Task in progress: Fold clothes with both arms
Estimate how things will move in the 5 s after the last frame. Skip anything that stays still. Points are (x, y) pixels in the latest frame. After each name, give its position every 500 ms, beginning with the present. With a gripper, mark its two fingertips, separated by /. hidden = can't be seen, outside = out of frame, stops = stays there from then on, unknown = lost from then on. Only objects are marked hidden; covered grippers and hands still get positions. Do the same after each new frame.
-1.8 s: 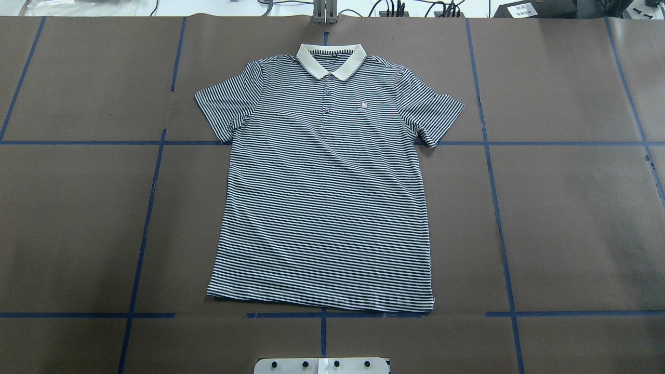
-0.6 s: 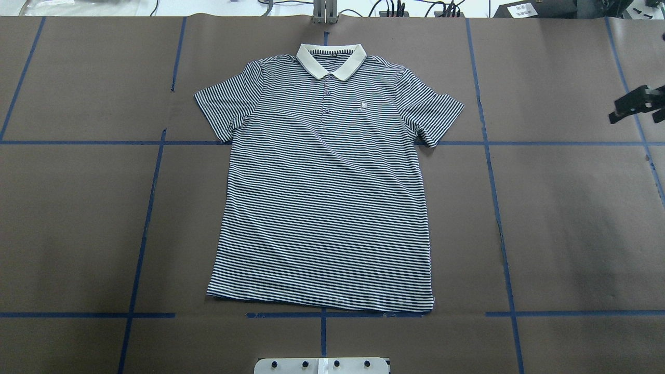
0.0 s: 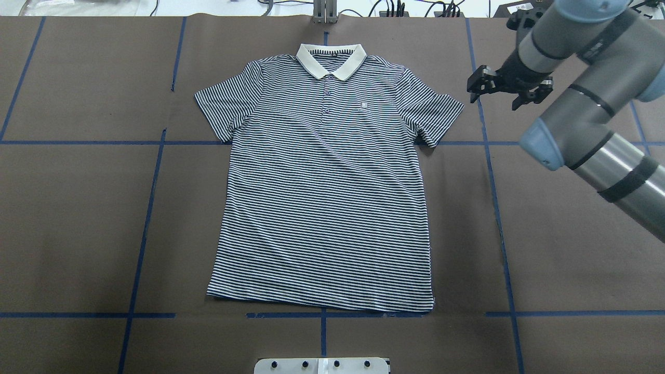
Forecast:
robot's left gripper: outside outside outside outside outside outside outside outside outside outside (77, 99)/(111, 101)
robot's right gripper: (476, 101)/(514, 108) (447, 98)/(476, 106) (449, 94)/(474, 101) (447, 101)/(469, 107) (452, 107)/(465, 110) (446, 103)/(446, 103) (392, 112)/(392, 112) (370, 109)/(370, 109) (365, 100)/(366, 101) (359, 86)/(379, 96) (402, 92)/(435, 110)

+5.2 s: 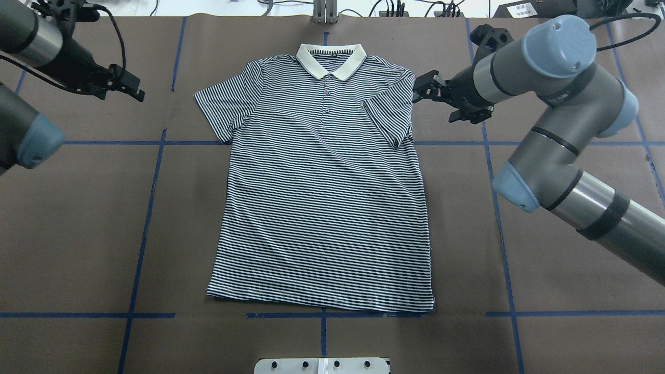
robot's left gripper: (105, 97)/(140, 98) (157, 96)/(189, 95) (177, 85)/(207, 84) (187, 89)/(212, 89) (193, 94)/(212, 94) (196, 96)/(211, 96) (195, 97)/(210, 97) (197, 98)/(208, 98) (217, 88)/(217, 88) (255, 98)/(256, 98) (269, 97)/(270, 97)
robot's right gripper: (415, 100)/(448, 118) (449, 121)/(482, 139) (459, 121)/(492, 139) stops

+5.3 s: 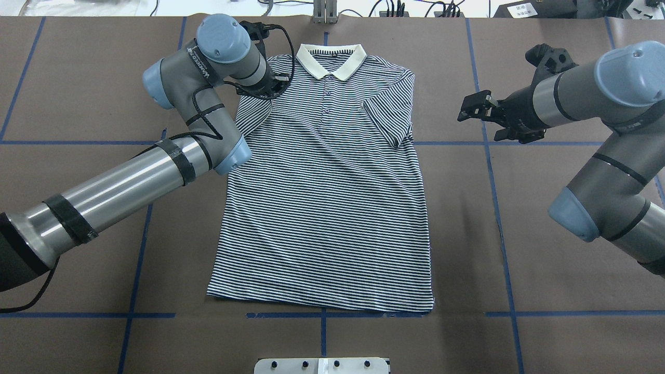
robot's left gripper: (273, 96)/(274, 96) (279, 95)/(280, 95) (276, 96)/(288, 94) (257, 113)/(280, 108) (240, 137)/(262, 130) (240, 143)/(261, 135) (240, 145)/(262, 136) (242, 144)/(264, 135) (239, 154)/(265, 143) (218, 233)/(247, 222) (203, 287)/(232, 279)
robot's right gripper: (460, 118)/(493, 136) (458, 117)/(491, 135) (439, 117)/(472, 136) (406, 189)/(441, 207) (391, 272)/(426, 290) (400, 290)/(431, 308) (409, 293)/(436, 308) (422, 304)/(425, 305) (419, 305)/(420, 305) stops

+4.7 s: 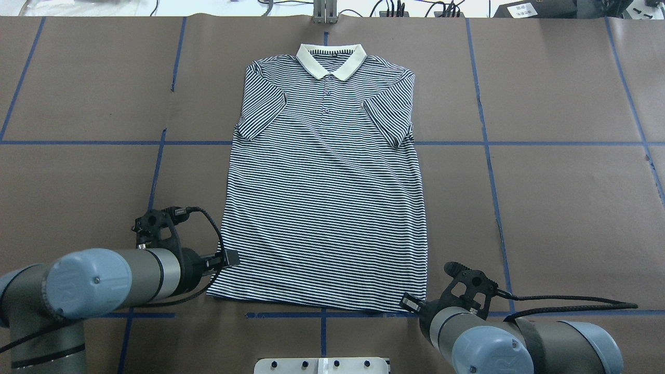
striped polo shirt: (324, 184) (324, 184) (324, 184) (328, 194) (331, 196) (329, 169) (327, 148) (326, 138) (325, 133) stops
robot's left gripper: (209, 265)/(239, 256) (200, 293)/(228, 284) (211, 291)/(220, 288) (227, 317)/(227, 317) (233, 322)/(234, 322) (243, 212)/(244, 212) (229, 131)/(230, 131) (227, 103)/(228, 103) (226, 93)/(227, 93) (232, 90)/(233, 90) (229, 93)/(240, 90)
robot's right gripper: (419, 304)/(420, 305) (419, 304)/(419, 305) (419, 304)/(420, 304) (432, 309)/(432, 310) (443, 302)/(443, 302) (412, 219)/(412, 219) (411, 138)/(412, 138) (416, 94)/(417, 95) (413, 83)/(414, 83) (410, 82)/(411, 82) (404, 84)/(415, 89)

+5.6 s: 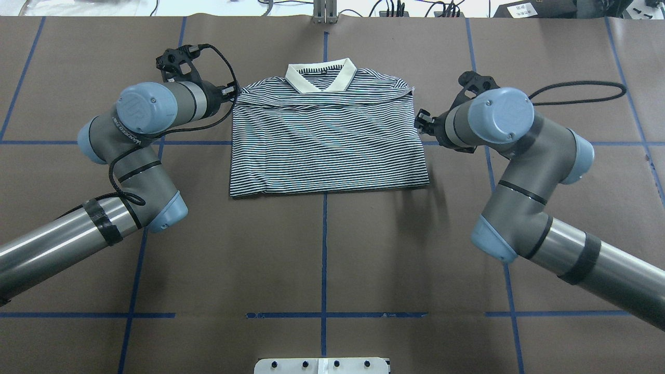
striped polo shirt: (325, 132) (325, 132) (325, 132) (325, 132) (329, 135) (352, 173) (380, 218) (399, 250) stops
robot's left gripper: (226, 97)/(238, 92) (226, 98)/(239, 93) (225, 99)/(237, 94) (223, 99)/(235, 95) (223, 99)/(235, 94) (226, 98)/(238, 93) (238, 101)/(250, 96) (253, 142)/(265, 134) (266, 215)/(284, 204) (270, 247)/(288, 237) (270, 244)/(288, 235)
robot's right gripper: (422, 137)/(440, 147) (418, 161)/(438, 173) (416, 170)/(435, 181) (417, 174)/(430, 181) (428, 181)/(428, 182) (470, 245)/(470, 245) (469, 337)/(470, 337) (452, 345)/(476, 358) (453, 283)/(490, 307) (451, 241)/(485, 265) (447, 239)/(481, 262)

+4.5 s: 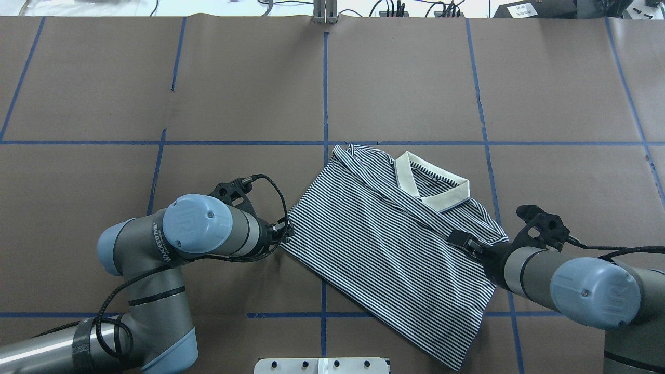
striped polo shirt: (399, 250) (399, 250) (399, 250) (398, 250) (371, 239) (333, 205) (319, 190) (315, 184) (310, 178) stops
robot's left gripper: (270, 247)/(288, 237) (270, 245)/(288, 236) (271, 242)/(285, 234) (273, 237)/(273, 237) (256, 198)/(256, 198) (242, 121)/(243, 121) (253, 73)/(253, 73) (235, 77)/(245, 73) (217, 90)/(227, 86) stops
robot's right gripper: (452, 242)/(486, 266) (448, 239)/(481, 262) (447, 239)/(480, 262) (446, 240)/(480, 263) (441, 238)/(474, 261) (432, 229)/(464, 253) (421, 224)/(453, 248) (383, 221)/(418, 241) (337, 224)/(375, 238) (322, 243)/(362, 247) (335, 253)/(374, 252)

